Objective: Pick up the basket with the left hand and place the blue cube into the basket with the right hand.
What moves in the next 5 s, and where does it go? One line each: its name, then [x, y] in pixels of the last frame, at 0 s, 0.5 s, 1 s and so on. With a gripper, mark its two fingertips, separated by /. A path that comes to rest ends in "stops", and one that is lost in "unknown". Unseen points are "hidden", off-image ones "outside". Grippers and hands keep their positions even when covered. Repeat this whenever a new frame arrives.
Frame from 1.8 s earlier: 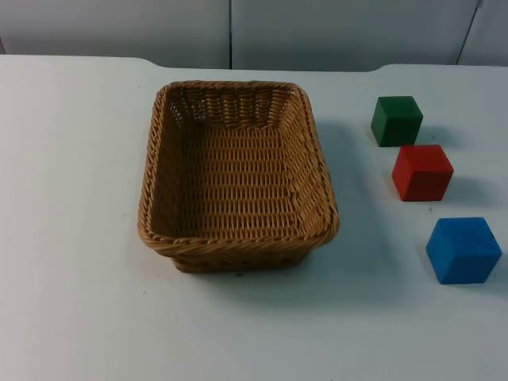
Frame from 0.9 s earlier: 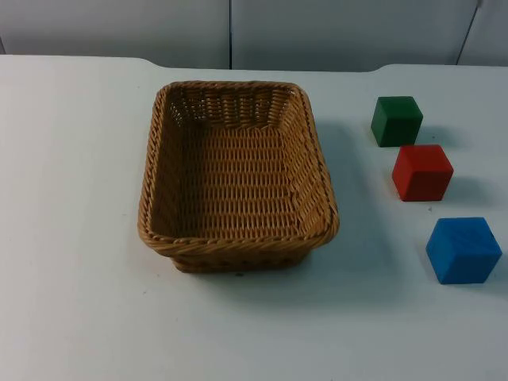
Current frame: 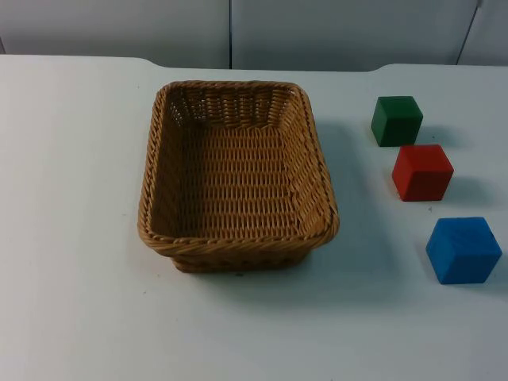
brown wicker basket: [237, 176] [237, 176] [237, 176] [237, 176] [237, 176] [235, 180] [224, 183] [190, 163] [136, 180] [121, 197] [117, 200]
left gripper: outside outside [82, 46]/[14, 67] [123, 87]/[61, 104] [165, 129]/[109, 142] [194, 163]/[154, 171] [179, 156]/[167, 159] [139, 136]/[127, 139] [77, 149]/[63, 153] [58, 166]/[46, 170] [55, 171]/[42, 175]

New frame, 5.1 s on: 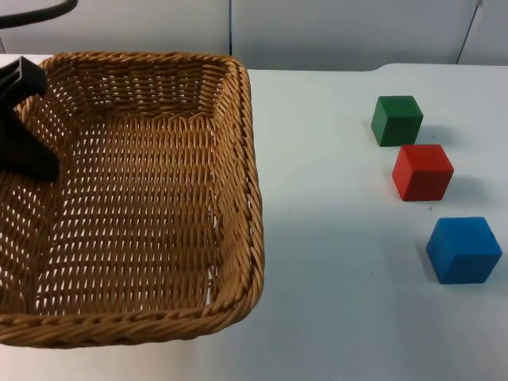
brown wicker basket: [116, 201] [113, 202] [110, 206] [106, 209] [103, 212] [102, 214] [101, 215] [101, 215] [101, 223] stops
blue cube: [464, 250] [464, 250] [464, 250] [464, 250] [464, 250] [457, 250] [448, 187] [449, 33] [281, 0] [148, 121] [151, 172]
left gripper: [55, 171]/[42, 175] [54, 174]/[41, 178] [52, 176]/[39, 180] [49, 179]/[37, 183] [48, 181]/[35, 185] [47, 182]/[34, 186] [47, 182]/[34, 186] [46, 182]/[33, 186] [47, 192]/[34, 195] stops
right gripper: outside outside [463, 206]/[506, 225] [418, 217]/[505, 227] [407, 231]/[494, 238] [407, 238]/[481, 245] [415, 237]/[471, 244] outside outside [103, 111]/[171, 95] [113, 171]/[176, 148]

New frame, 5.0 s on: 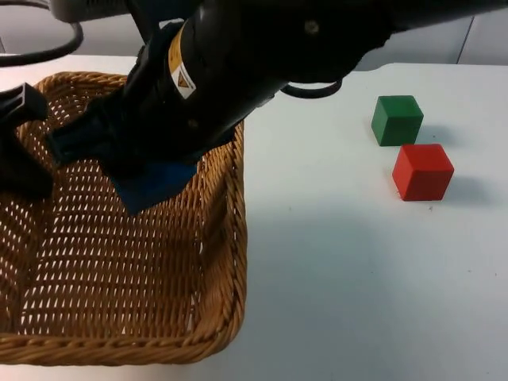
brown wicker basket: [102, 220] [103, 220] [103, 221] [112, 206] [127, 195] [138, 208] [140, 214] stops
blue cube: [151, 172] [154, 180] [149, 184] [152, 171] [160, 164] [169, 180] [171, 187] stops
left gripper: [48, 189]/[36, 192] [49, 190]/[37, 193] [50, 191]/[37, 194] [58, 178]/[45, 182] [72, 172]/[59, 176] [89, 189]/[77, 192] [94, 198]/[82, 201] [108, 194]/[58, 208] [94, 166]/[32, 177] [82, 145]/[17, 152] outside
right gripper: [113, 171]/[176, 148] [118, 185]/[181, 158] [108, 111]/[200, 78] [174, 39]/[276, 35] [324, 57]/[460, 97] outside outside outside outside outside outside

